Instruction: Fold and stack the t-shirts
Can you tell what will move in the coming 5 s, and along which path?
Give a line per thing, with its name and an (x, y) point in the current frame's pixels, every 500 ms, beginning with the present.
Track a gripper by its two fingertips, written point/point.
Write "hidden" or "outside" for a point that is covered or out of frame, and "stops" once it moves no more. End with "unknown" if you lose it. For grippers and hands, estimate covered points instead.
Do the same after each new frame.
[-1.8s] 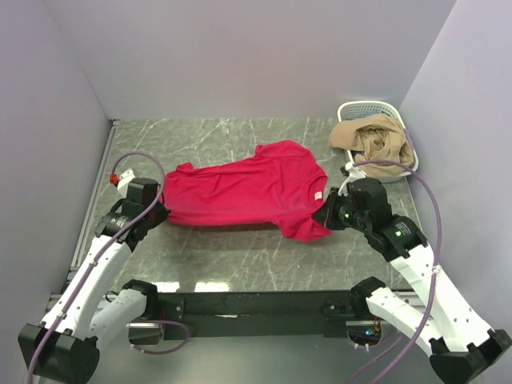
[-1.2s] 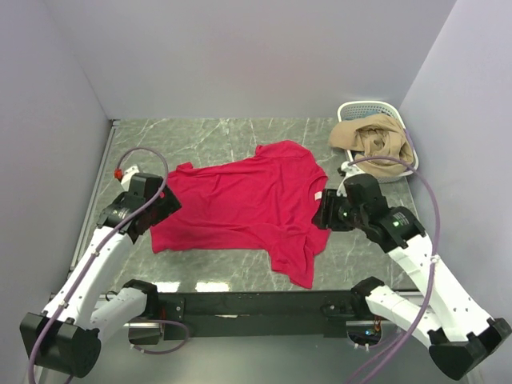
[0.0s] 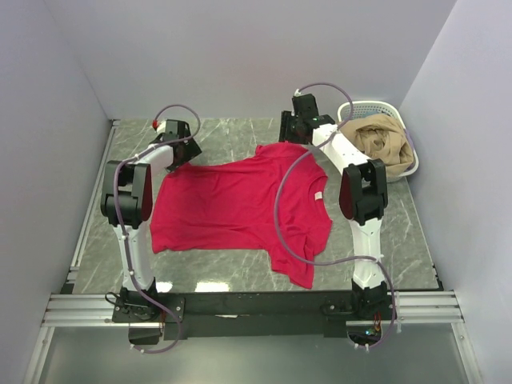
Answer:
robot's left gripper: (176, 167)/(196, 154) (189, 162)/(207, 150) (187, 160)/(206, 149) (180, 166)/(200, 155) (190, 167)/(192, 166) (185, 151)/(185, 151) (157, 144)/(177, 134) (177, 161)/(198, 150) (179, 175)/(199, 164) (168, 181)/(189, 170) (162, 184)/(183, 173)
robot's right gripper: (280, 140)/(293, 141) (278, 145)/(291, 147) (279, 147)/(291, 149) (279, 150)/(291, 151) (279, 151)/(291, 152) (280, 153)/(291, 155) (282, 159)/(294, 160) (281, 156)/(292, 158) (276, 158)/(286, 160) (289, 166)/(299, 169) (295, 174)/(306, 177)

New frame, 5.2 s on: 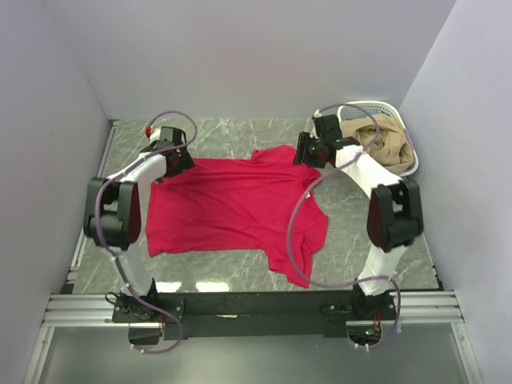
red t-shirt: (240, 208) (240, 208) (240, 208) (239, 209) (237, 217) (239, 225) (243, 230) stops
robot's left gripper: (164, 179)/(186, 168) (185, 204)/(209, 194) (186, 221)/(211, 211) (190, 233)/(215, 223) (191, 246)/(216, 237) (180, 265)/(207, 254) (188, 217)/(215, 205) (217, 170)/(242, 164) (247, 158)/(265, 152) (254, 169)/(270, 162) (260, 169)/(272, 162)
robot's right gripper: (293, 163)/(306, 165) (277, 218)/(290, 217) (275, 225)/(287, 223) (274, 235)/(287, 234) (267, 256)/(280, 254) (285, 266)/(301, 268) (300, 185)/(320, 191) (284, 154)/(301, 158) (301, 151)/(316, 156) (300, 157)/(315, 162) (300, 158)/(315, 163)

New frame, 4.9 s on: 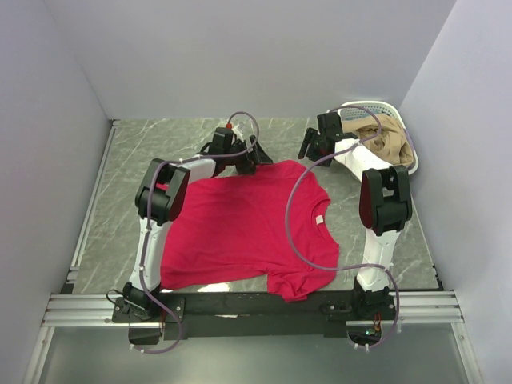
robot's left gripper: (258, 170)/(272, 163) (274, 157)/(275, 156) (267, 157)/(276, 153) (256, 161)/(267, 157) (261, 165)/(269, 162) (272, 164)/(272, 164) (278, 153)/(278, 153) (284, 200)/(284, 200) (277, 231)/(287, 236) (266, 216)/(282, 219) (266, 200)/(283, 204)
robot's right gripper: (300, 158)/(315, 163) (301, 160)/(315, 165) (302, 161)/(317, 167) (302, 162)/(317, 167) (304, 161)/(318, 167) (305, 161)/(319, 167) (307, 161)/(321, 167) (310, 160)/(325, 166) (311, 167)/(325, 173) (290, 185)/(305, 186) (281, 167)/(297, 168)

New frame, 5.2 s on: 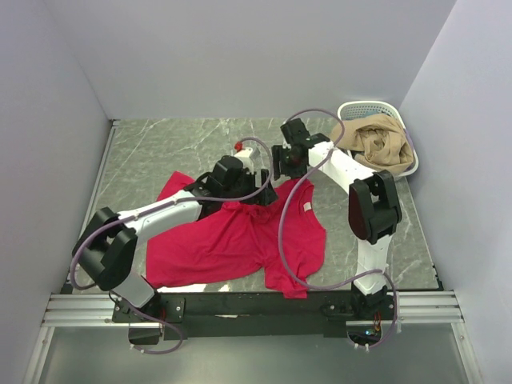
red t-shirt: (238, 238) (238, 238) (237, 238) (237, 239) (237, 239) (237, 239) (237, 239) (237, 239) (240, 234) (243, 226) (245, 217)
robot's left gripper: (257, 193)/(277, 197) (243, 190)/(265, 190) (239, 190)/(261, 190) (237, 192)/(259, 192) (234, 192)/(257, 192) (230, 192)/(253, 191) (228, 192)/(251, 191) (227, 193)/(249, 192) (191, 187)/(216, 180) (187, 181)/(210, 172) (181, 175)/(203, 166)
robot's right gripper: (275, 179)/(291, 178) (281, 191)/(284, 190) (298, 209)/(298, 209) (305, 233)/(316, 233) (289, 207)/(301, 207) (285, 203)/(295, 203) (284, 206)/(293, 206) (291, 209)/(291, 209) (302, 165)/(302, 165) (298, 132)/(298, 132) (299, 117)/(299, 117)

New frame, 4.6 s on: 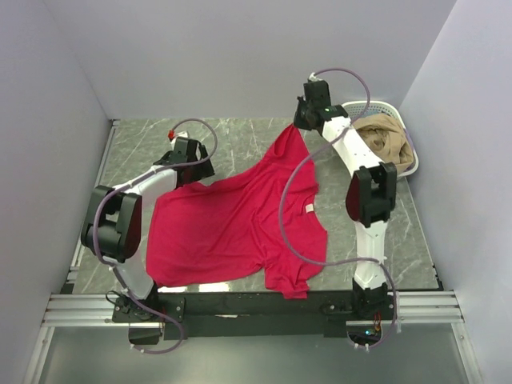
red t-shirt: (243, 223) (245, 215) (243, 209) stops
robot's left gripper: (186, 180)/(209, 172) (179, 171)/(200, 162) (176, 153)/(196, 142) (177, 155)/(197, 145) (175, 155)/(195, 144) (169, 157)/(189, 147) (169, 156)/(183, 148) (172, 154)/(180, 149) (162, 152)/(182, 140) (157, 151)/(175, 140) (163, 150)/(175, 143)
robot's right gripper: (297, 125)/(297, 125) (300, 119)/(300, 119) (302, 121)/(302, 121) (294, 125)/(294, 125) (283, 128)/(283, 128) (281, 132)/(281, 132) (281, 134)/(281, 134) stops

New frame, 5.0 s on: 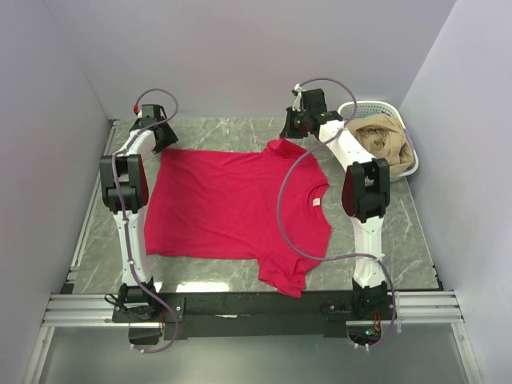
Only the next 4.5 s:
red t-shirt: (242, 208) (242, 208) (242, 208) (242, 208) (241, 208) (240, 211) (240, 213) (240, 215) (240, 217) (239, 219)
robot's left gripper: (164, 150)/(175, 143) (168, 153)/(176, 148) (172, 152)/(172, 152) (173, 152)/(173, 152) (168, 145)/(168, 145) (163, 158)/(163, 158) (156, 160)/(156, 160) (156, 161)/(156, 161) (160, 165)/(160, 165) (159, 172)/(159, 172)
robot's right gripper: (281, 137)/(281, 137) (281, 138)/(281, 138) (281, 139)/(281, 139) (285, 136)/(285, 136) (294, 144)/(294, 144) (304, 157)/(304, 157) (315, 154)/(315, 154) (324, 160)/(324, 160) (323, 176)/(323, 176) (319, 190)/(319, 190)

